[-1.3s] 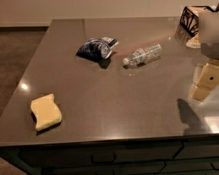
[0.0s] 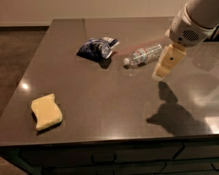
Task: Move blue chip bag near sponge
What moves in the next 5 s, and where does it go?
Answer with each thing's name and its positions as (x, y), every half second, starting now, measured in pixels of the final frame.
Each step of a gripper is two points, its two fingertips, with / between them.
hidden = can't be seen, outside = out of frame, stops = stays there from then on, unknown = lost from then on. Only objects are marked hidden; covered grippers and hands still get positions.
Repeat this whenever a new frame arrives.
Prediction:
blue chip bag: (97, 50) (97, 50) (97, 50) (97, 50) (97, 50) (97, 50) (97, 49) (95, 48) (91, 46) (86, 51) (79, 58)
robot gripper: (156, 79)/(159, 66) (137, 72)/(140, 60) (117, 65)/(122, 53) (107, 62)/(112, 51) (98, 61)/(102, 50) (95, 60)/(99, 49) (97, 59)/(100, 48) (100, 57)/(102, 49) (102, 52)/(102, 49) (98, 48)/(99, 45) (91, 51)/(91, 49)

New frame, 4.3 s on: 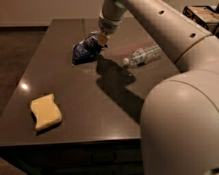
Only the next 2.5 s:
blue chip bag: (88, 49) (81, 56) (74, 63) (67, 71) (62, 80) (65, 84)
robot gripper: (101, 46)/(101, 44) (93, 50)/(94, 47) (86, 53)/(86, 51) (79, 59)/(79, 56) (75, 67)/(76, 64) (76, 71)/(76, 61)

